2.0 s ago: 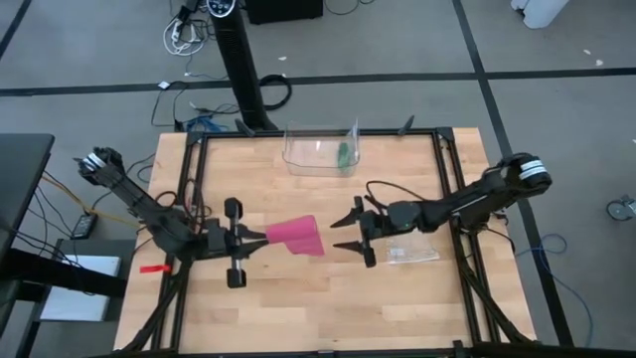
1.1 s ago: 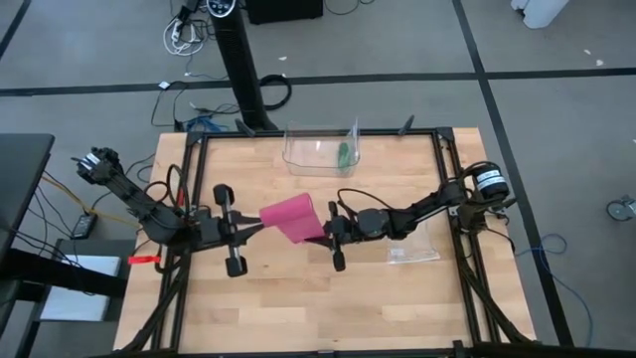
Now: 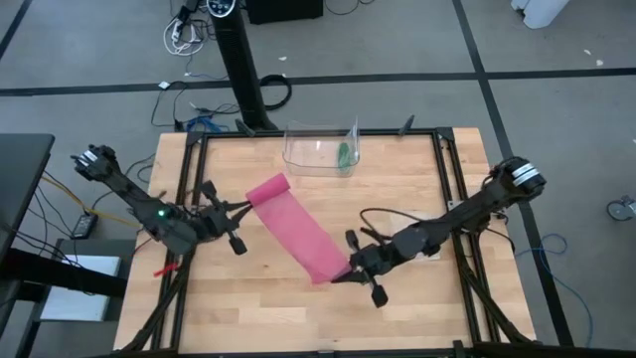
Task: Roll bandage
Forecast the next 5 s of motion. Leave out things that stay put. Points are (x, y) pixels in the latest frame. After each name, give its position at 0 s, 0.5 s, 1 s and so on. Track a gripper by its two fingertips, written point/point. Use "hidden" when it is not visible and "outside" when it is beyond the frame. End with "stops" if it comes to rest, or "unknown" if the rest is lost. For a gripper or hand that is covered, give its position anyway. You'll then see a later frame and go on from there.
pink bandage: (296, 228) (299, 230) (310, 220) (312, 221) (314, 221) (317, 225) (319, 249) (319, 262) (315, 247) (314, 236) (316, 233)
robot's left gripper: (256, 200)/(257, 201) (272, 226)/(272, 226) (297, 250)/(298, 251) (306, 258)/(306, 259) (306, 261)/(306, 262) (307, 263)/(307, 264) (307, 266)/(307, 267) (306, 264)/(306, 265) (298, 253)/(298, 254) (299, 243)/(299, 244) (298, 236)/(298, 237)
robot's right gripper: (331, 282)/(331, 282) (316, 248)/(316, 248) (302, 189)/(302, 189) (293, 187)/(293, 183) (291, 192)/(295, 176) (299, 197)/(306, 183) (310, 214)/(314, 201) (334, 201)/(335, 181) (347, 222)/(345, 206) (334, 243)/(330, 226) (323, 245)/(321, 233)

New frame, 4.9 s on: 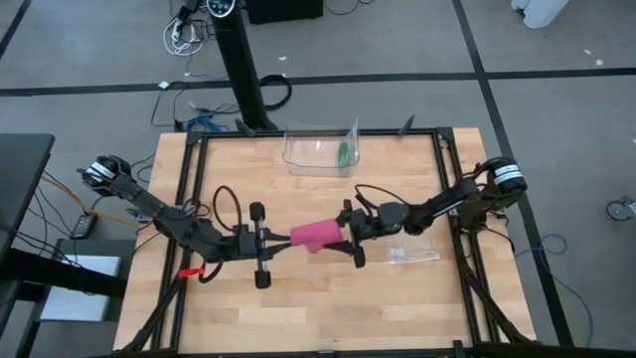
pink bandage: (316, 235) (314, 227) (312, 223) (311, 224) (309, 224) (310, 232) (313, 244) (316, 249) (318, 244) (319, 239) (318, 233)
robot's left gripper: (299, 239)/(299, 240) (291, 212)/(291, 213) (286, 214)/(287, 215) (297, 233)/(297, 234) (300, 245)/(300, 246) (300, 248)/(300, 249) (302, 253)/(302, 254) (302, 255)/(303, 256) (301, 250)/(302, 251) (304, 246)/(304, 247) (303, 244)/(304, 245)
robot's right gripper: (324, 247)/(321, 230) (327, 258)/(327, 257) (326, 259)/(326, 259) (302, 230)/(302, 229) (301, 214)/(303, 207) (301, 223)/(305, 204) (303, 233)/(306, 215) (311, 232)/(310, 209) (347, 227)/(345, 202) (335, 243)/(332, 222) (322, 240)/(322, 237)

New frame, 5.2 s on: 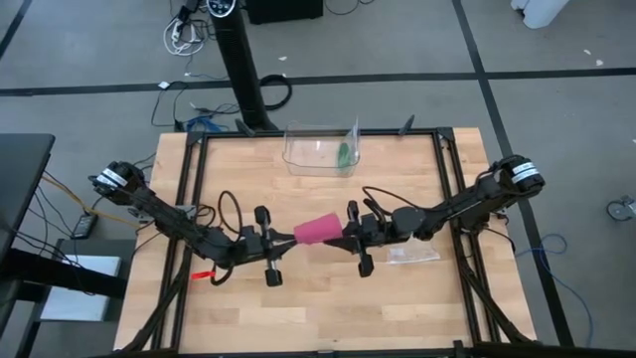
pink bandage: (318, 230) (316, 223) (317, 221) (319, 223) (319, 229) (320, 235) (320, 229) (320, 226) (320, 226) (322, 225) (316, 216)
robot's right gripper: (324, 243)/(324, 242) (326, 241)/(326, 240) (326, 246)/(324, 234) (326, 250)/(323, 234) (322, 228)/(322, 218) (321, 235)/(321, 235) (321, 243)/(321, 243) (320, 240)/(319, 239) (321, 245)/(320, 240) (319, 236)/(319, 233) (324, 248)/(324, 240)

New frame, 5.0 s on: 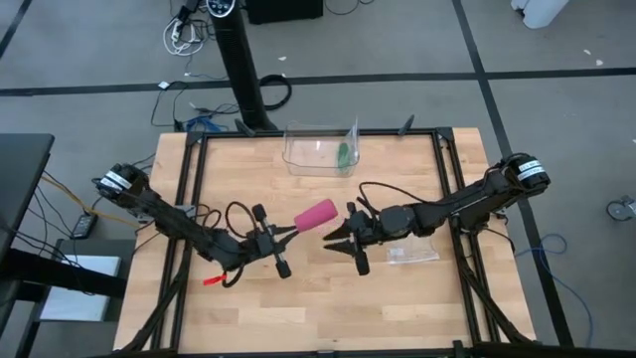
pink bandage: (316, 216) (302, 230) (287, 245) (284, 248) (283, 246) stops
robot's left gripper: (303, 226)/(304, 227) (297, 240)/(297, 241) (279, 246)/(279, 247) (274, 247)/(274, 248) (277, 244)/(278, 246) (282, 241)/(282, 244) stops
robot's right gripper: (324, 248)/(324, 240) (352, 259)/(350, 246) (358, 256)/(357, 243) (358, 256)/(357, 243) (358, 256)/(357, 243) stops

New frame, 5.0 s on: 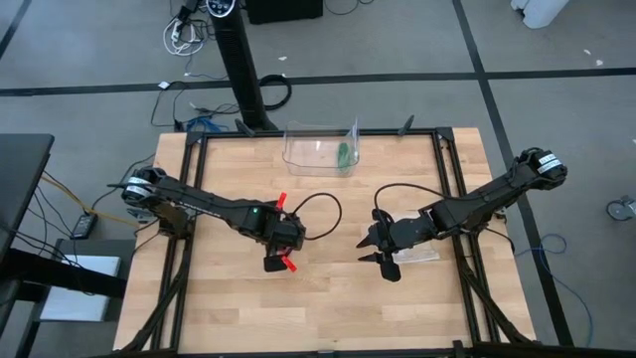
clear plastic bag: (411, 238) (411, 238) (411, 238) (411, 238) (412, 236) (413, 233) (414, 230) (414, 231) (413, 231) (410, 229) (393, 244)
robot's left gripper: (282, 237)/(283, 241) (278, 241)/(278, 241) (283, 232)/(283, 234) (286, 228)/(286, 232) (304, 246)/(304, 246) (305, 261)/(304, 266) (305, 256)/(304, 264) (305, 256)/(304, 263) (305, 256)/(304, 263) (305, 256)/(304, 263) (310, 253)/(309, 259)
robot's right gripper: (359, 260)/(358, 248) (360, 261)/(358, 249) (360, 262)/(358, 251) (372, 264)/(370, 253) (403, 268)/(401, 257) (422, 259)/(420, 249) (423, 251)/(422, 243) (422, 251)/(421, 243) (422, 254)/(422, 245) (419, 246)/(419, 245) (400, 250)/(400, 250)

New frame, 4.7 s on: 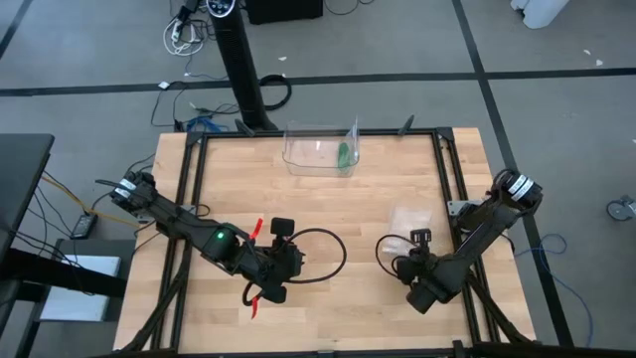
clear plastic bag: (409, 228) (387, 249) (384, 246) (386, 242) (388, 240) (383, 249) (376, 258) (370, 258) (364, 258) (357, 256) (347, 250)
robot's left gripper: (305, 254)/(304, 261) (321, 260)/(320, 264) (327, 263)/(327, 264) (327, 263)/(327, 264) (327, 262)/(327, 263) (327, 250)/(326, 251) (329, 250)/(329, 251) (331, 247)/(330, 258) (344, 248)/(343, 259) (345, 255)/(345, 256) (332, 244)/(332, 244)
robot's right gripper: (412, 252)/(412, 252) (395, 247)/(395, 247) (383, 271)/(383, 262) (379, 270)/(380, 262) (385, 263)/(386, 256) (387, 259)/(387, 258) (388, 257)/(388, 257) (380, 260)/(380, 260) (377, 261)/(377, 261) (373, 261)/(373, 257) (385, 245)/(386, 235)

